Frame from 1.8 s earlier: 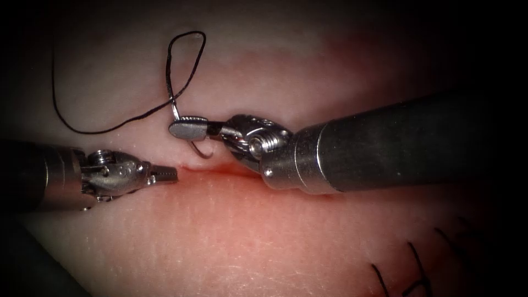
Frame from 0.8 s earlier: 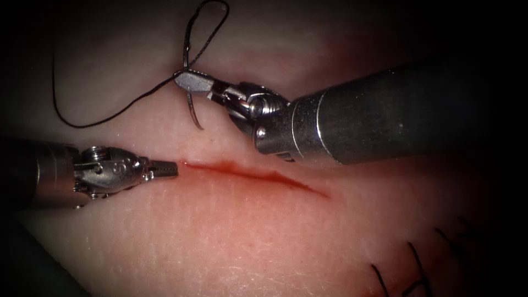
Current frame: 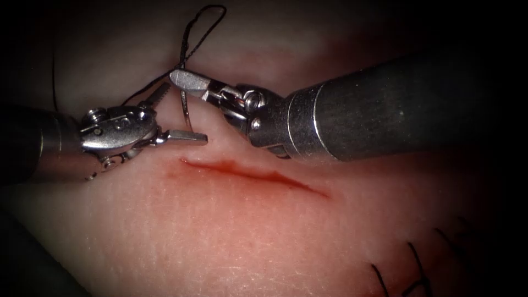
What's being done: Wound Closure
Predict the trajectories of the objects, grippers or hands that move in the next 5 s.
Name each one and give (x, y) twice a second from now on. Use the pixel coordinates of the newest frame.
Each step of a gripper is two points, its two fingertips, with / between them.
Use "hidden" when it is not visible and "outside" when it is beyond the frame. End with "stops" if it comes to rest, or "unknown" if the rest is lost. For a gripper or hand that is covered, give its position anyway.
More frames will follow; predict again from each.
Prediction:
curved suture needle: (184, 92) (178, 78) (170, 85) (163, 92) (182, 101) (201, 110) (212, 120) (213, 114) (213, 111) (211, 125) (200, 148)
black suture thread: (134, 81) (132, 74) (139, 73) (146, 73) (154, 81) (163, 90) (167, 99) (168, 83) (168, 72) (164, 82) (135, 108)
left gripper: (168, 85)/(207, 139) (190, 98)/(200, 110) (182, 106)/(188, 117) (174, 113)/(177, 124) (189, 126)/(190, 136) (205, 140)/(203, 148) (213, 153)/(207, 162) (209, 131)/(214, 180) (201, 114)/(216, 194) (177, 121)/(200, 197) (176, 135)/(198, 179)
right gripper: (172, 73)/(170, 77) (167, 64)/(165, 68) (187, 79)/(180, 92) (207, 93)/(196, 116) (213, 91)/(206, 110) (218, 89)/(216, 103) (218, 90)/(219, 100) (221, 82)/(220, 92) (224, 79)/(221, 89) (219, 94)/(216, 104) (206, 108)/(203, 122)

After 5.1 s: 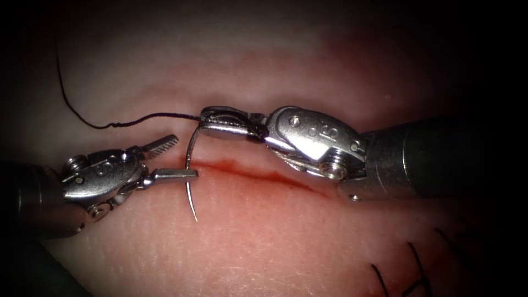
curved suture needle: (197, 153) (192, 151) (190, 148) (190, 161) (189, 170) (188, 172) (188, 175) (188, 177) (189, 176) (190, 165) (219, 144)
black suture thread: (128, 114) (124, 125) (125, 134) (117, 136) (110, 136) (106, 135) (103, 135) (103, 135) (103, 133) (104, 121) (120, 111)
left gripper: (177, 139)/(198, 174) (185, 144)/(199, 168) (189, 153)/(195, 162) (192, 163)/(195, 173) (193, 172)/(195, 181) (193, 176)/(195, 185) (193, 179)/(195, 188) (194, 180)/(196, 189) (194, 179)/(196, 188) (196, 177)/(200, 191) (188, 157)/(207, 204)
right gripper: (203, 111)/(200, 125) (189, 110)/(185, 125) (191, 110)/(186, 125) (192, 103)/(182, 142) (190, 99)/(177, 149) (181, 109)/(174, 145) (180, 104)/(171, 143) (182, 90)/(168, 147) (175, 108)/(167, 144) (172, 108)/(169, 126) (203, 89)/(200, 106)

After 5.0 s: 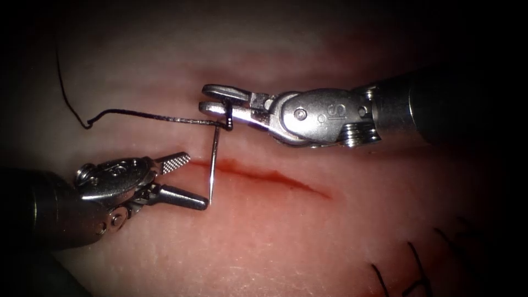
curved suture needle: (219, 144) (225, 111) (224, 101) (216, 98) (213, 101) (209, 108) (205, 125) (202, 141) (203, 147) stops
black suture thread: (120, 111) (117, 113) (108, 125) (101, 136) (97, 140) (94, 144) (91, 153) (93, 160) (95, 161) (91, 154) (91, 155)
left gripper: (188, 157)/(207, 204) (196, 156)/(203, 172) (195, 163)/(197, 168) (195, 166)/(197, 171) (194, 175)/(196, 181) stops
right gripper: (203, 89)/(200, 106) (213, 60)/(208, 77) (211, 60)/(206, 75) (203, 63)/(199, 77) (200, 68)/(196, 81) (196, 74)/(191, 87) (191, 94)/(188, 107) (189, 114)/(185, 127) (191, 122)/(186, 134) (193, 119)/(187, 131) (192, 125)/(186, 137)

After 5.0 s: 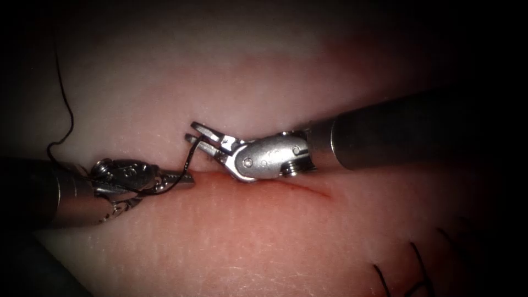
curved suture needle: (203, 148) (207, 133) (208, 120) (204, 109) (200, 105) (203, 115) (205, 125) (204, 136) (203, 146) stops
black suture thread: (91, 155) (93, 152) (95, 147) (88, 121) (80, 82) (82, 68) (83, 64) (81, 76) (79, 88) (91, 78) (105, 63)
left gripper: (191, 177)/(194, 182) (196, 181)/(199, 187) (199, 185)/(202, 191) (199, 186)/(202, 193) (198, 187)/(201, 194) stops
right gripper: (192, 125)/(186, 137) (197, 107)/(192, 119) (199, 92)/(195, 106) (190, 82)/(187, 93) (183, 77)/(180, 85) (186, 86)/(182, 92) (188, 93)/(183, 102) (189, 99)/(180, 116) (189, 104)/(177, 130) (193, 89)/(179, 122) (196, 78)/(182, 111)

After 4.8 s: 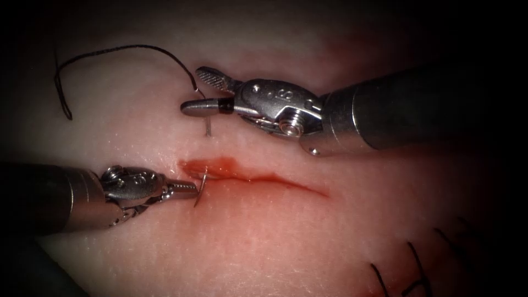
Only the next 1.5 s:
curved suture needle: (206, 144) (205, 152) (203, 160) (201, 168)
black suture thread: (103, 64) (109, 61) (114, 57) (120, 54)
right gripper: (197, 71)/(182, 108) (193, 89)/(182, 115) (189, 106)/(182, 121) (185, 124)/(182, 128)

